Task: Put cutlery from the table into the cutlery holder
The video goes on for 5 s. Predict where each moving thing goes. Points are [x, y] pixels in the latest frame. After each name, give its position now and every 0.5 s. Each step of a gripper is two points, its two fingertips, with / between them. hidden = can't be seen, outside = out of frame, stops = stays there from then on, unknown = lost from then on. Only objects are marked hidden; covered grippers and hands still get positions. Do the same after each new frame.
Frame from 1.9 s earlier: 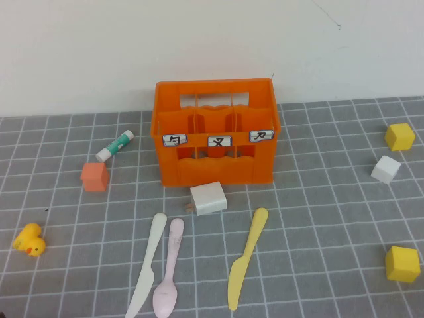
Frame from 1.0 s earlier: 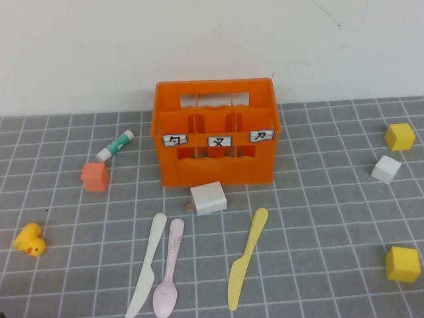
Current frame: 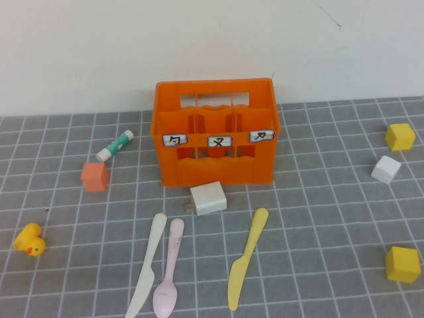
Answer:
white plastic knife: [146, 266] [146, 266] [146, 266] [146, 266] [146, 266] [146, 267] [146, 267] [142, 267] [134, 266] [130, 269] [129, 272]
robot's left gripper: outside outside outside [1, 261]/[1, 261] [86, 247]/[86, 247] [141, 247]/[142, 247] [145, 235]/[168, 242] [146, 232]/[166, 239] [153, 230]/[155, 231] [150, 233]/[152, 234] [143, 239]/[158, 244]
robot's right gripper: outside outside outside outside outside [418, 273]/[418, 273] [410, 277]/[410, 277] [409, 280]/[409, 280] stops

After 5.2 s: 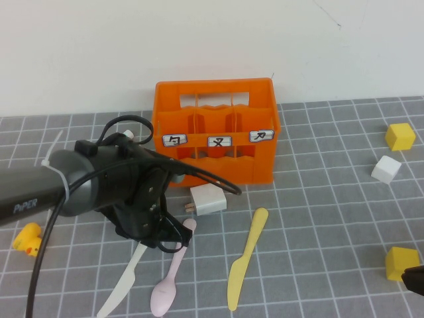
white plastic knife: [129, 272] [128, 273] [127, 273] [127, 274] [127, 274] [126, 275] [106, 246] [170, 180] [235, 115] [378, 169] [399, 174]
white cube: [386, 170] [386, 170] [386, 170] [386, 170] [386, 170] [386, 170] [386, 170] [386, 170] [386, 170] [391, 166] [405, 158]
robot's left gripper: [146, 240]/[155, 243] [146, 238]/[148, 238] [146, 235]/[152, 237] [136, 235]/[157, 238] [145, 237]/[161, 240] [147, 235]/[157, 237] [131, 184]/[144, 187] [168, 18]/[182, 17] outside [246, 24]/[246, 24] [160, 21]/[160, 21]

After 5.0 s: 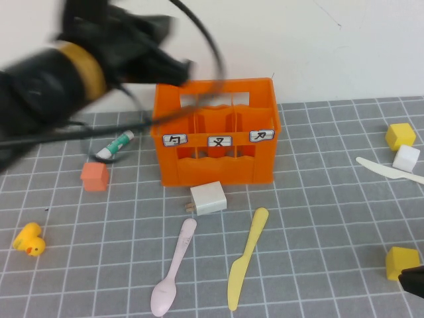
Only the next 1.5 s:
robot's left gripper: [160, 21]/[160, 21] outside outside outside
robot's right gripper: [405, 282]/[405, 282] outside outside outside

